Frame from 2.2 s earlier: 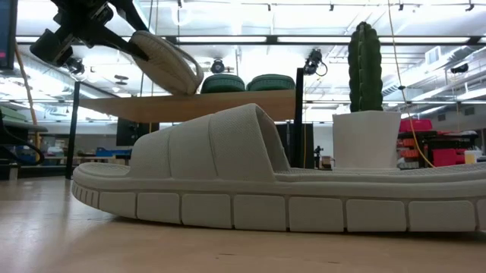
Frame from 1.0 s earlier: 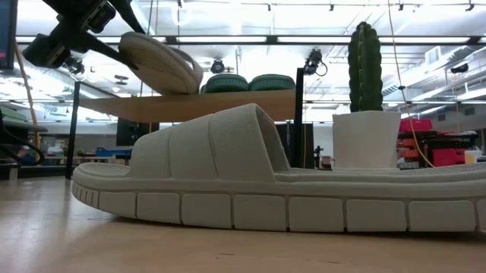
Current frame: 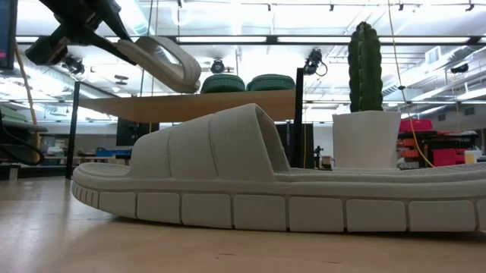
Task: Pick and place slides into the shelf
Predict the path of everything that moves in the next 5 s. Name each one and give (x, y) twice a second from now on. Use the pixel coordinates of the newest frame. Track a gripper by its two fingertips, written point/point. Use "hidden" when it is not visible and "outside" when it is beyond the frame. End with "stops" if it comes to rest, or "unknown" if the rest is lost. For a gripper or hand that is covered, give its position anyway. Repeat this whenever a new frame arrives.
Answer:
beige slide sandal: (160, 64) (170, 65) (169, 66) (158, 71) (157, 73) (156, 74) (162, 76) (167, 79) stops
robot's left gripper: (136, 61)/(140, 57) (147, 63)/(152, 58) (145, 66)/(154, 56) (136, 73)/(157, 52) (132, 77)/(156, 52) (129, 77)/(150, 53) (145, 73)/(164, 48) (140, 70)/(160, 41) (128, 60)/(147, 27) (93, 52)/(109, 27) (77, 28)/(85, 6)

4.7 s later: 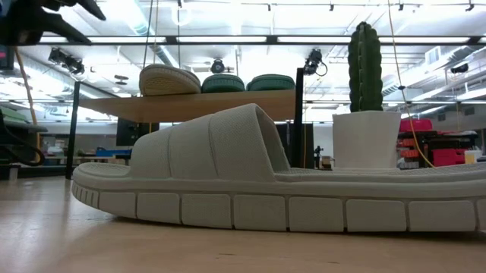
beige slide sandal: (281, 179) (281, 179) (281, 179) (282, 179) (285, 180) (288, 181) (286, 160) (283, 137) (281, 67) hidden hidden
robot's left gripper: (90, 43)/(103, 19) (66, 21)/outside (30, 2)/outside (34, 2)/outside (33, 1)/outside (32, 0)/outside outside (31, 2)/outside (36, 4)/outside outside outside
robot's right gripper: outside outside (447, 24)/(393, 60) outside outside/(454, 147) outside/(430, 201) (454, 215)/(444, 211) (441, 142)/(435, 141) outside outside outside

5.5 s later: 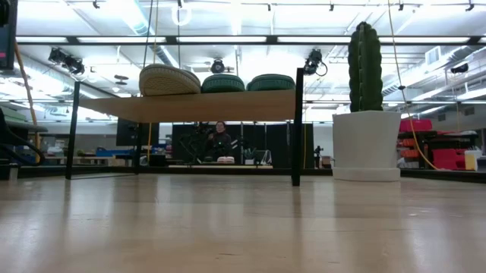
beige slide sandal: hidden hidden hidden hidden hidden (163, 10) (142, 25) (126, 50) (119, 50) (124, 53) (129, 56)
robot's left gripper: outside outside outside outside outside outside (111, 28)/(113, 24) (97, 37)/(101, 34) (87, 40)/(91, 38) (97, 44)/(101, 42) (101, 47)/(105, 46)

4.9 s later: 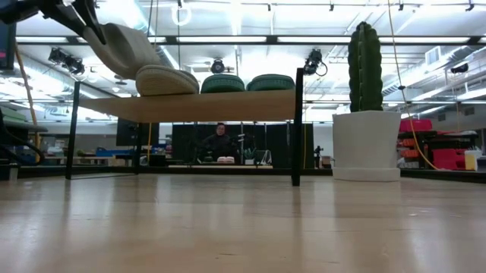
beige slide sandal: (167, 81) (166, 81) (166, 82) (169, 82) (178, 83) stops
beige slide sandal: (128, 55) (135, 57) (142, 59) (150, 60) (160, 60) (163, 58) (151, 55) (138, 55) (137, 58) (134, 63) (132, 61)
wooden shelf with black metal frame: (186, 118) (186, 118) (186, 118) (189, 118) (198, 118) stops
green slide sandal: (223, 84) (223, 84) (223, 84) (226, 84) (234, 85) stops
green slide sandal: (271, 83) (271, 83) (271, 83) (274, 84) (282, 84) stops
robot's left gripper: (100, 46)/(103, 44) (110, 54)/(114, 53) (119, 56)/(122, 54) (126, 55)/(129, 53) (143, 56)/(146, 54) (143, 53)/(147, 52) (130, 49)/(134, 47) (108, 46)/(112, 44) (109, 52)/(113, 50) (103, 55)/(119, 48) (93, 60)/(118, 50)

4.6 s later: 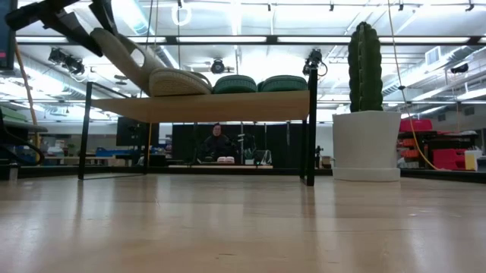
beige slide sandal: (134, 64) (132, 60) (131, 57) (129, 54) (152, 29) (175, 0) hidden hidden hidden hidden hidden
robot's left gripper: (102, 55)/(120, 47) (94, 59)/(118, 50) (108, 53)/(111, 51) (99, 43)/(103, 41) (125, 23)/(128, 20) outside outside outside outside outside outside

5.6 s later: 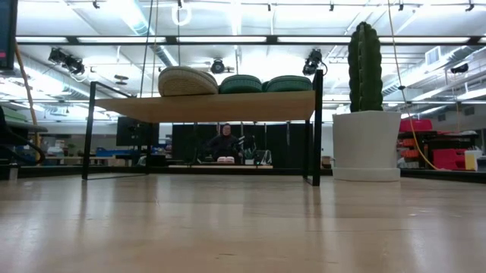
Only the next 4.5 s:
beige slide sandal: hidden hidden hidden (158, 0) (150, 5) (144, 7) (144, 3) (141, 0) (138, 0) hidden
robot's left gripper: outside outside outside outside outside (122, 10)/(123, 5) (120, 6)/(121, 2) outside outside outside

